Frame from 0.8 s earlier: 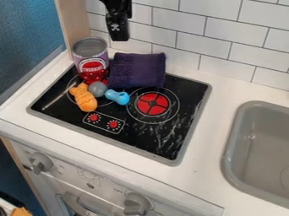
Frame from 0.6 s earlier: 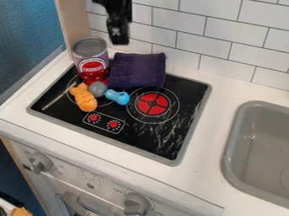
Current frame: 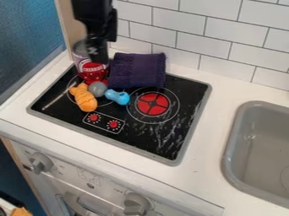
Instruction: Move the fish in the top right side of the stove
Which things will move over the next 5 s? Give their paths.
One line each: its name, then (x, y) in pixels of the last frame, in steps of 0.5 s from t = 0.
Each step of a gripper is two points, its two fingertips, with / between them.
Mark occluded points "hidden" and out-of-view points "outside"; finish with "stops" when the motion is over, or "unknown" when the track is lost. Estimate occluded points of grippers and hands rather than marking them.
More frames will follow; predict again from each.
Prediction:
orange toy fish: (84, 97) (84, 97) (84, 98) (84, 98) (84, 98) (84, 95) (82, 81) (115, 79) (173, 85) (206, 85) (206, 86)
black robot gripper: (99, 64)/(110, 41) (71, 87)/(91, 68) (58, 103)/(82, 87) (68, 108)/(88, 94) (78, 114)/(95, 101) (87, 115)/(100, 104) (86, 101)/(99, 93) (118, 99)/(132, 91) (175, 105)/(189, 99) (206, 103)/(221, 99) (207, 103)/(221, 100)

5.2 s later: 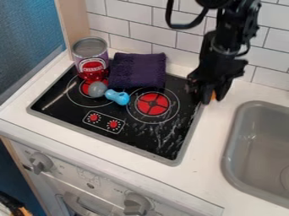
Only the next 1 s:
orange toy fish: (205, 87) (199, 91) (199, 92)
black robot gripper: (205, 104)/(219, 101) (198, 112)/(218, 105) (195, 102)/(225, 90)

